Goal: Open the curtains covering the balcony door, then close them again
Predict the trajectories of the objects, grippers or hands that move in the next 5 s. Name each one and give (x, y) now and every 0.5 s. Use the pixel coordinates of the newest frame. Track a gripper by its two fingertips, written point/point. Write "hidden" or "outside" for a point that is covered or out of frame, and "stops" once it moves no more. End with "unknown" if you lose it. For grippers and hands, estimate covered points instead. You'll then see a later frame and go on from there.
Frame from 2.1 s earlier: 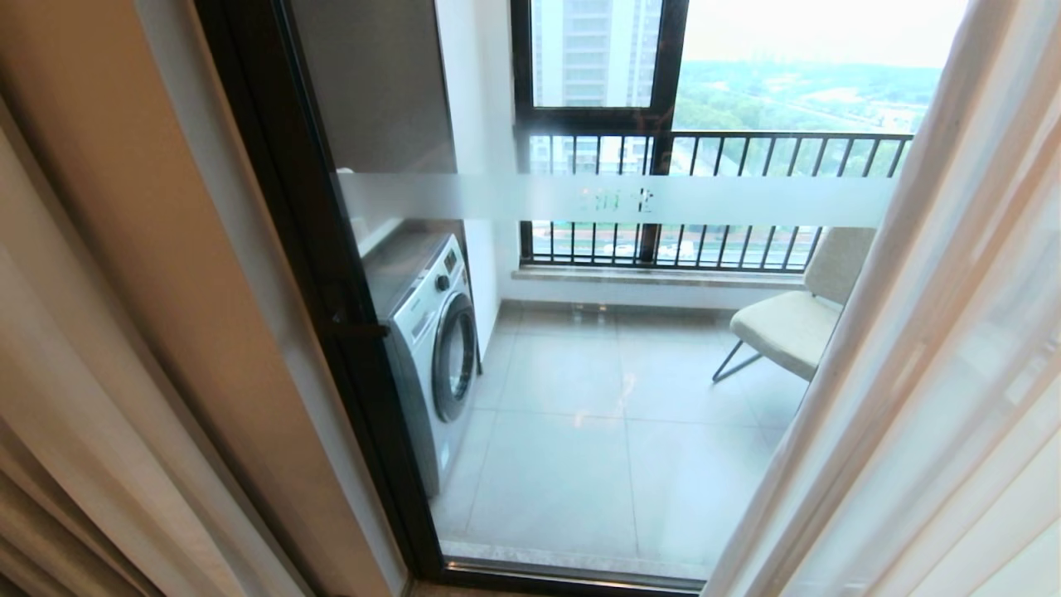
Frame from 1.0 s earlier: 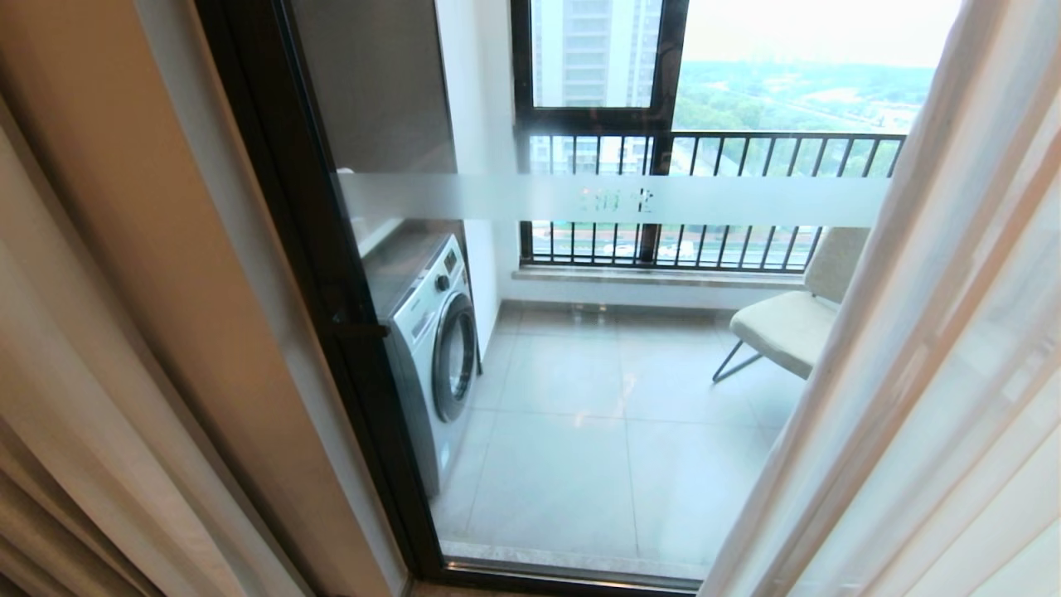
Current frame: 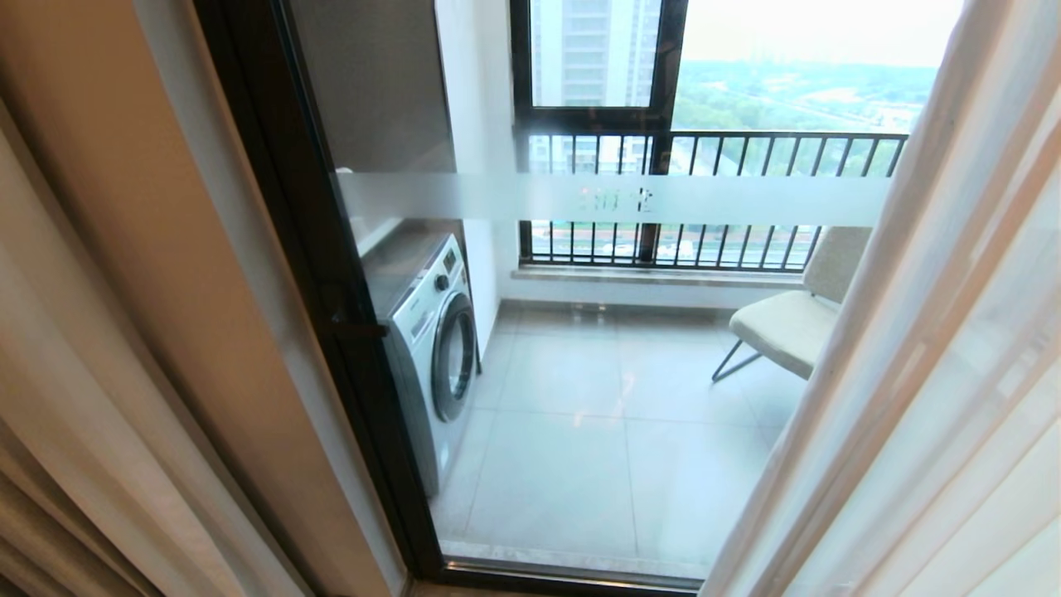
sheer white curtain: (108, 415) (112, 405) (120, 388) (119, 390) (112, 405) (108, 415) stops

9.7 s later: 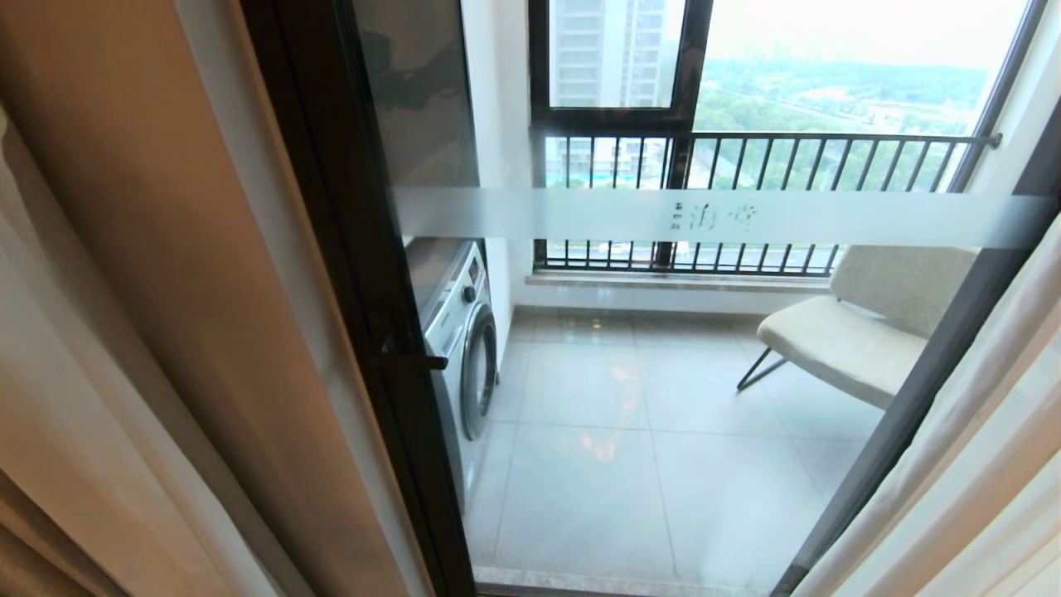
sheer white curtain: (108, 411) (112, 394) (144, 333) (162, 318) (161, 317) (157, 317) (157, 321) (158, 325) (159, 329) (160, 333) (161, 337)
robot's left gripper: outside (18, 72)/(21, 72) (144, 54)/(147, 54) (192, 51)/(195, 51) (186, 44)/(189, 44) (183, 47)/(186, 46) (181, 53)/(184, 52) (189, 51)/(192, 50) (192, 50)/(195, 50) (198, 59)/(201, 59) (201, 61)/(204, 61)

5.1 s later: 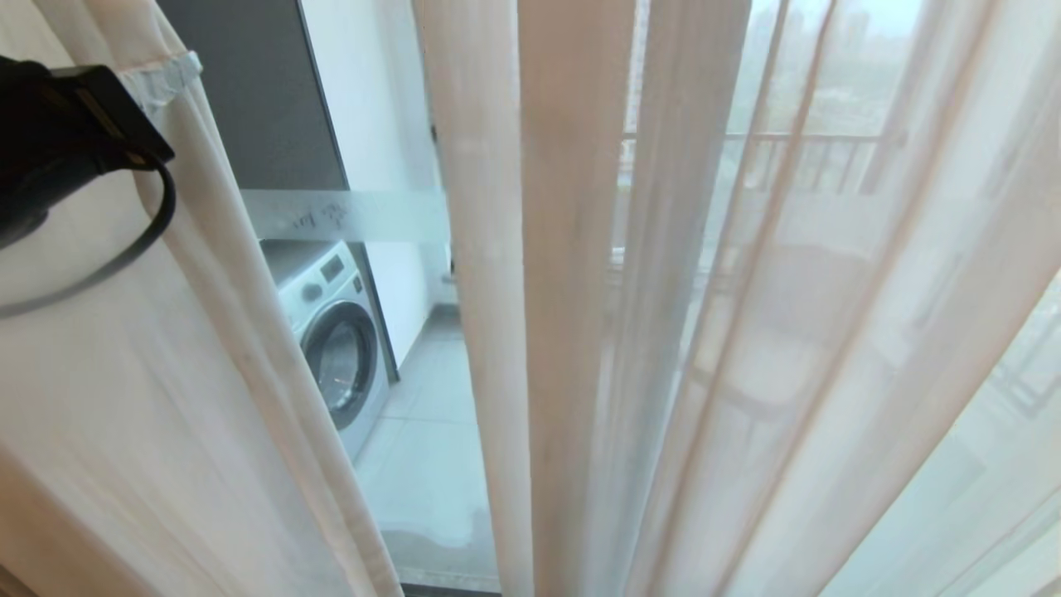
sheer white curtain: (161, 338) (157, 340) (156, 342) (155, 343) (154, 345) (146, 355) (128, 394) (139, 360) (159, 327) (233, 304) (305, 298)
robot's left gripper: (202, 60)/(205, 60) (198, 56)/(201, 56) (197, 56)/(200, 56) (201, 63)/(204, 62) (197, 60)/(200, 60) (141, 36)/(144, 36) outside outside outside outside outside

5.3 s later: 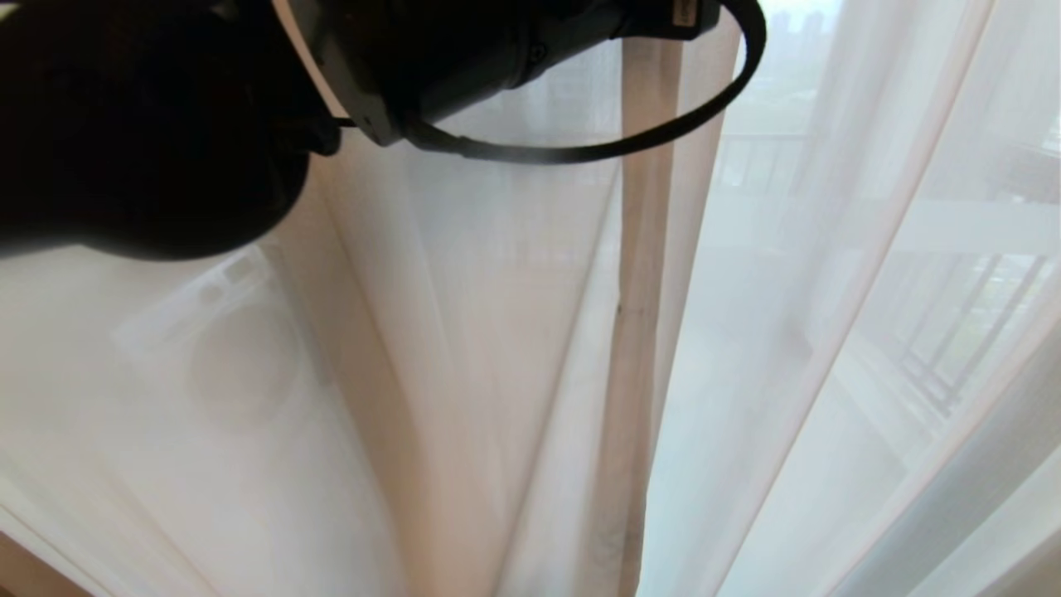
sheer white curtain: (340, 298) (358, 298) (376, 298) (317, 302) (219, 323) (153, 333) (124, 350) (112, 372) (112, 373) (115, 367) (116, 365)
robot's left gripper: outside outside (824, 5)/(829, 5) (635, 4)/(639, 4) (342, 13)/(345, 13) (232, 63)/(236, 63) (192, 68)/(249, 70) (92, 106)/(203, 111) outside/(38, 204) outside outside

